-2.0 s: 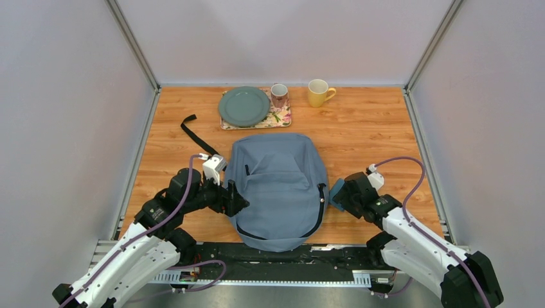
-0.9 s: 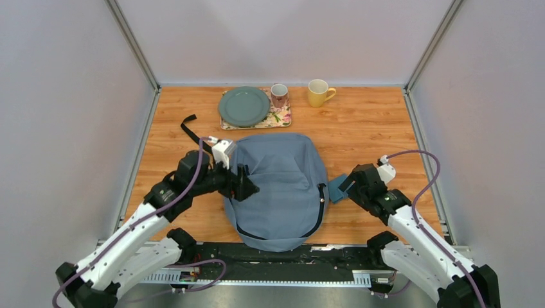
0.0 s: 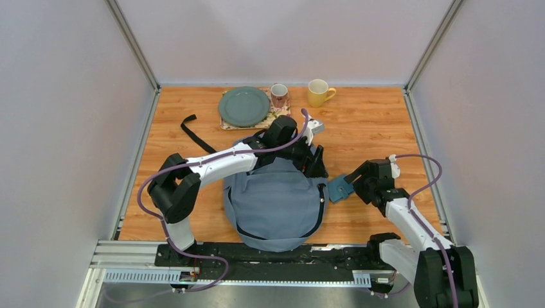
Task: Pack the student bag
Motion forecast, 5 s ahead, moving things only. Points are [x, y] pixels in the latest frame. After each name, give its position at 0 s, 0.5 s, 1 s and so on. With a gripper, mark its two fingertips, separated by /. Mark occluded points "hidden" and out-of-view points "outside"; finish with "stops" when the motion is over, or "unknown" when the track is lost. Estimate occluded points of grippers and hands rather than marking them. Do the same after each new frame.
teal wallet: [340, 189] [339, 189] [335, 191] [333, 190] [332, 190] hidden hidden hidden [329, 188] [340, 187] [342, 179]
robot's left gripper: [316, 163]/[327, 174] [326, 164]/[336, 175] [325, 162]/[335, 174] [314, 168]/[323, 181] [304, 170]/[314, 185] [299, 173]/[310, 187] [298, 173]/[309, 187] [298, 173]/[309, 187] [296, 174]/[307, 188] [294, 172]/[306, 186] [291, 173]/[303, 187]
robot's right gripper: [346, 177]/[356, 189] [343, 174]/[354, 184] [337, 174]/[344, 180] [333, 174]/[344, 182] [331, 185]/[342, 193] [327, 187]/[331, 190] [327, 188]/[327, 188] [325, 189]/[325, 189] [335, 190]/[335, 190] [348, 190]/[348, 190] [349, 177]/[349, 177]

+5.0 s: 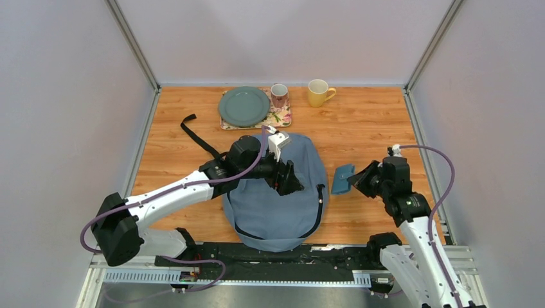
teal wallet: [343, 180] [328, 176] [317, 191] [324, 194] [341, 202] [340, 202] [336, 199] [335, 199] [341, 200] [337, 193] [334, 186]
robot's left gripper: [291, 173]/[304, 187] [283, 170]/[297, 179] [284, 173]/[296, 181] [285, 173]/[297, 182] [286, 174]/[298, 183] [286, 175]/[298, 184] [289, 179]/[300, 188] [289, 180]/[300, 189] [289, 180]/[300, 189] [294, 173]/[304, 181] [317, 177]/[327, 184]
robot's right gripper: [349, 178]/[349, 178] [336, 173]/[336, 173] [322, 192]/[322, 192] [327, 192]/[333, 196] [326, 193]/[335, 199] [342, 192]/[356, 202] [333, 189]/[349, 200] [336, 193]/[336, 193] [349, 194]/[349, 194] [357, 180]/[357, 180] [343, 180]/[343, 180]

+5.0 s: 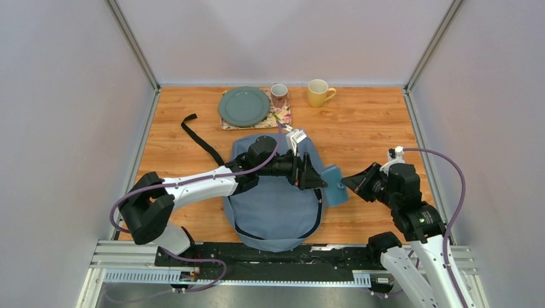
teal wallet: [334, 185] [328, 189] [312, 192] [298, 201] [284, 209] [270, 218] [266, 219] [266, 218] [274, 216] [279, 217] [279, 220]
robot's left gripper: [317, 177]/[327, 184] [325, 174]/[332, 180] [310, 184]/[313, 186] [282, 163]/[292, 167] [249, 181]/[267, 187] [246, 204]/[262, 210] [251, 220]/[259, 222] [255, 220]/[256, 220] [261, 217]/[261, 217] [268, 216]/[268, 216] [265, 220]/[265, 220]
robot's right gripper: [343, 180]/[343, 180] [336, 177]/[336, 177] [336, 171]/[353, 176] [318, 187]/[329, 194] [284, 212]/[304, 215] [272, 211]/[288, 217] [270, 217]/[279, 220] [276, 216]/[282, 217] [281, 203]/[295, 203] [271, 211]/[283, 201] [275, 222]/[282, 213]

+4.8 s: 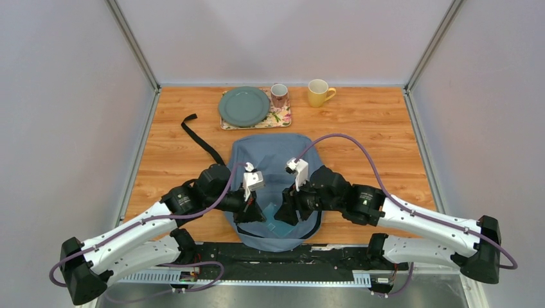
teal wallet: [278, 220] [281, 219] [302, 213] [316, 207] [314, 206] [310, 206] [314, 206] [317, 206] [316, 203] stops
robot's left gripper: [265, 219]/[265, 219] [265, 221]/[265, 221] [246, 157]/[265, 173] [262, 152]/[276, 164] [261, 156]/[274, 166] [269, 158]/[282, 171] [274, 167]/[286, 178] [272, 187]/[279, 194] [266, 189]/[275, 193] [257, 174]/[270, 172] [259, 173]/[273, 171]
robot's right gripper: [275, 216]/[283, 208] [278, 222]/[278, 221] [307, 211]/[307, 211] [320, 205]/[320, 205] [318, 205]/[318, 205] [312, 205]/[312, 205] [314, 205]/[314, 205] [320, 204]/[320, 204] [314, 201]/[314, 201] stops

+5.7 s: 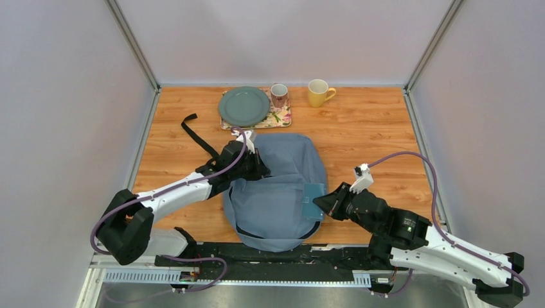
blue-grey backpack: [275, 191] [275, 191] [275, 191] [275, 191] [275, 192] [273, 194] [272, 196] [270, 198] [269, 200] stops
teal wallet: [313, 202] [310, 202] [304, 196] [294, 182] [286, 176] [277, 185] [275, 190] [282, 191] [289, 193] [296, 194] [322, 198]
robot's left gripper: [269, 170]/[269, 170] [260, 148]/[271, 152] [256, 160]/[267, 166] [261, 166]/[261, 166] [265, 164]/[265, 164] [261, 165]/[261, 165] [259, 165]/[259, 165] [257, 167]/[257, 167] [258, 155]/[258, 155] [249, 160]/[254, 162] [265, 177]/[271, 182]
robot's right gripper: [315, 201]/[316, 201] [313, 200]/[313, 201] [308, 201]/[308, 201] [295, 187]/[296, 187] [288, 167]/[288, 168] [279, 189]/[279, 189] [271, 191]/[271, 192] [270, 197]/[270, 197] [266, 203]/[266, 203] [282, 205]/[283, 205] [325, 196]/[326, 197]

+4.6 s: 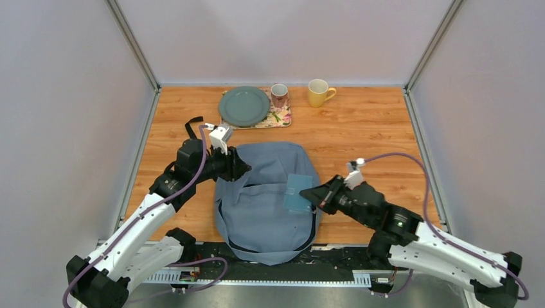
blue-grey backpack: [267, 202] [267, 202] [267, 202] [267, 202] [270, 198] [274, 194] [275, 195] [275, 195] [280, 198] [284, 197] [288, 195]
teal wallet: [298, 194] [322, 198] [323, 201] [323, 203] [322, 204] stops
robot's left gripper: [244, 164]/[250, 166] [262, 176]/[269, 182] [260, 174]/[267, 182] [264, 180]/[270, 191] [277, 180]/[277, 180] [272, 173]/[272, 173] [269, 163]/[272, 169] [270, 171]/[274, 179] [275, 171]/[284, 187] [291, 178]/[292, 179] [274, 167]/[283, 178]
robot's right gripper: [301, 193]/[301, 194] [326, 198]/[327, 198] [328, 198]/[329, 198] [326, 202]/[326, 202] [325, 203]/[325, 203] stops

